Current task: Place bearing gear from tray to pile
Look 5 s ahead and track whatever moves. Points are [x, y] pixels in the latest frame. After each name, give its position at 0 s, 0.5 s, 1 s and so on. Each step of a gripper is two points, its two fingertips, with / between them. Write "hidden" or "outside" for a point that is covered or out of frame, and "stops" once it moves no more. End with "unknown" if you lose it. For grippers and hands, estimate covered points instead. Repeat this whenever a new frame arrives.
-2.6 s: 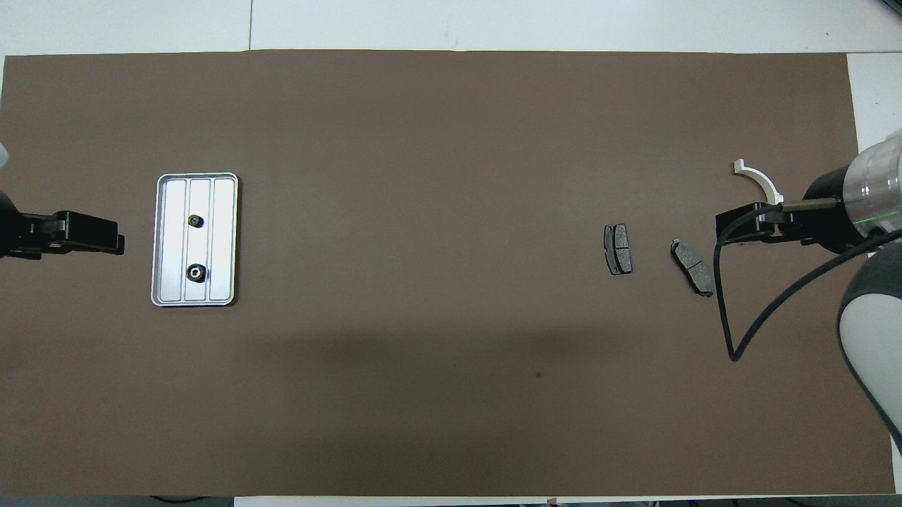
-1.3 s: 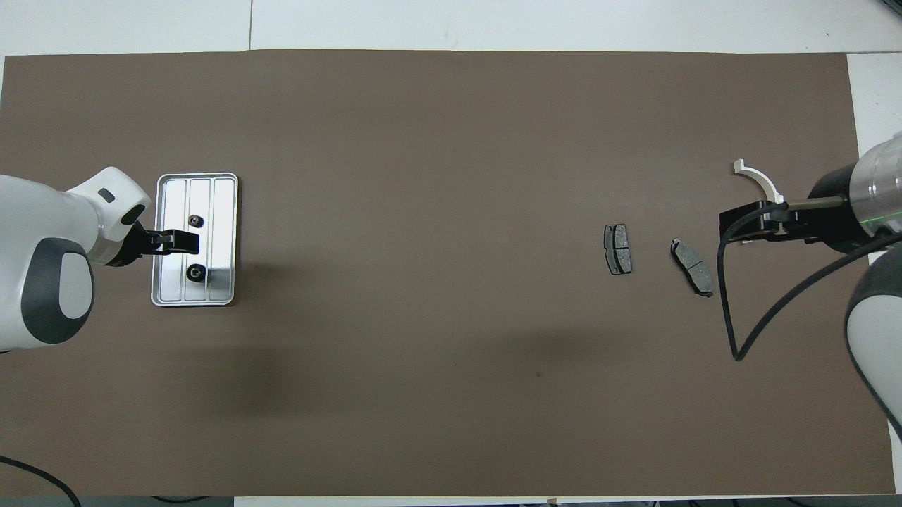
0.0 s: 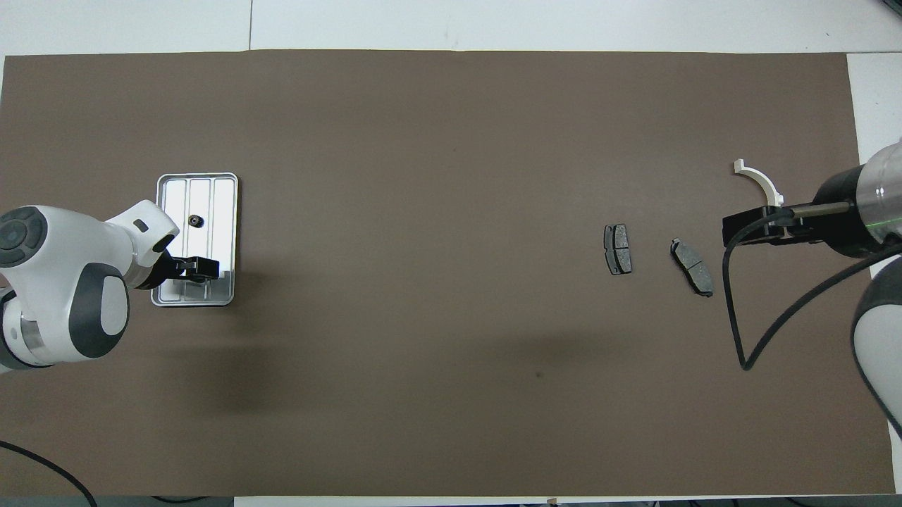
larger black bearing gear: [196, 272] [232, 262] [268, 251] [303, 241] hidden hidden hidden [397, 276] [397, 276] [397, 276] hidden
robot's left gripper: [212, 271]/[163, 273] [206, 271]/[176, 273] [197, 262]/[178, 263] [296, 237]/[277, 243] [400, 271]/[383, 279] [404, 270]/[388, 278] [396, 239]/[350, 258] [241, 199]/[185, 207] [189, 202]/[135, 207] [205, 203]/[155, 207] [204, 214]/[156, 218]
robot's right gripper: [805, 235]/[727, 238] [757, 222]/[689, 224] [723, 209]/[663, 211] [722, 209]/[662, 210] [727, 208]/[668, 209] [728, 208]/[668, 209] [725, 209]/[665, 209] [617, 241]/[559, 227] [513, 265]/[459, 241] [454, 274]/[405, 249] [421, 271]/[377, 248]

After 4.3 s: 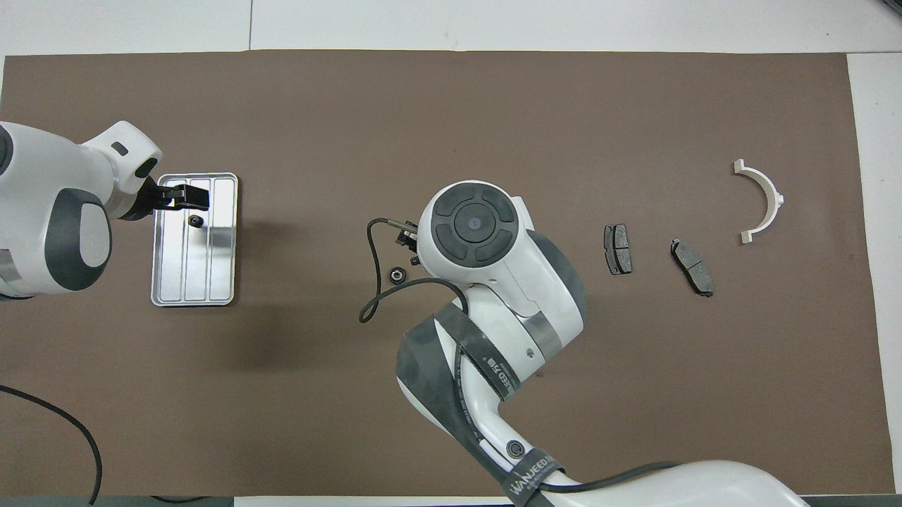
smaller black bearing gear: [196, 221] [196, 221] [196, 221] [196, 221] [191, 218] [181, 203] [201, 196] [308, 226] hidden hidden hidden
robot's left gripper: [200, 202]/[148, 206] [207, 206]/[158, 210] [208, 220]/[160, 224] [205, 222]/[172, 224] [197, 221]/[185, 222] [171, 195]/[158, 197] [198, 192]/[185, 195] [307, 217]/[294, 221] [411, 277]/[399, 282] [422, 287]/[411, 292] [422, 285]/[411, 290]
robot's right gripper: [474, 272]/[422, 246] [428, 274]/[382, 250] [416, 280]/[373, 259] [416, 281]/[373, 259] [412, 282]/[377, 265] [403, 275]/[387, 267] [424, 266]/[408, 257] [532, 202]/[511, 197] [673, 163]/[651, 165] [686, 167]/[668, 170] [682, 166]/[665, 169]

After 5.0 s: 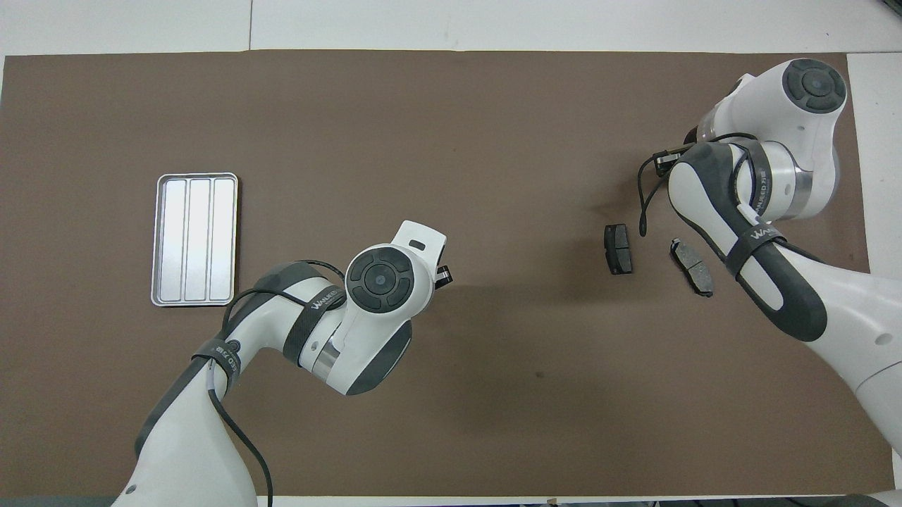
robot's left gripper: [422, 285]/[410, 290] [428, 281]/[406, 290] [356, 207]/[305, 228] [129, 152]/[65, 170] [55, 205]/outside [94, 228]/[16, 240] [105, 236]/[27, 246] [121, 238]/[43, 246] stops
robot's right gripper: [681, 166]/[664, 169] [683, 165]/[665, 169] [701, 159]/[653, 170] [619, 197]/[562, 191] [498, 254]/[447, 226] [446, 288]/[401, 261] [439, 296]/[396, 272] [437, 295]/[401, 275] [427, 284]/[416, 278] [480, 239]/[468, 234] [616, 178]/[602, 178]

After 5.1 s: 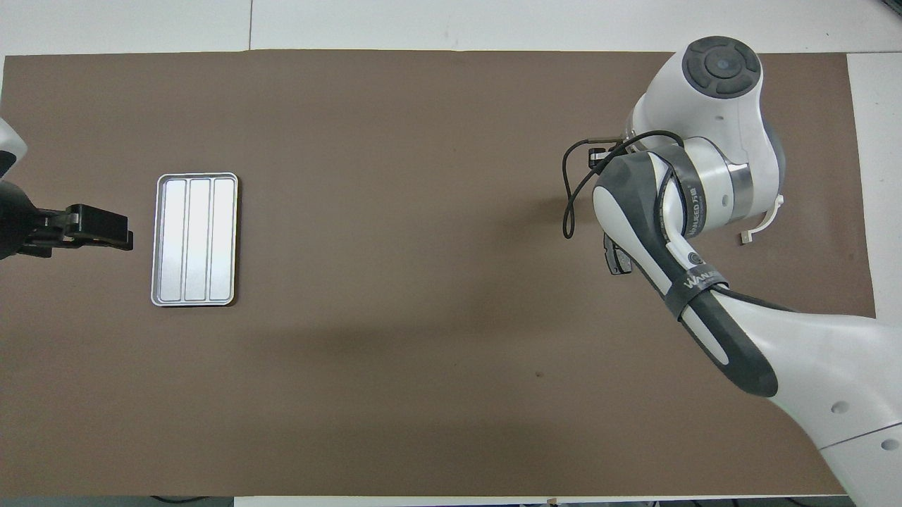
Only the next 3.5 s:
robot's right gripper: [625, 176]/[612, 176] [636, 179]/[624, 179] [640, 178]/[617, 178] [663, 163]/[613, 163] [689, 156]/[635, 156] [756, 193]/[688, 188] [810, 259]/[726, 257] [810, 269]/[727, 268]

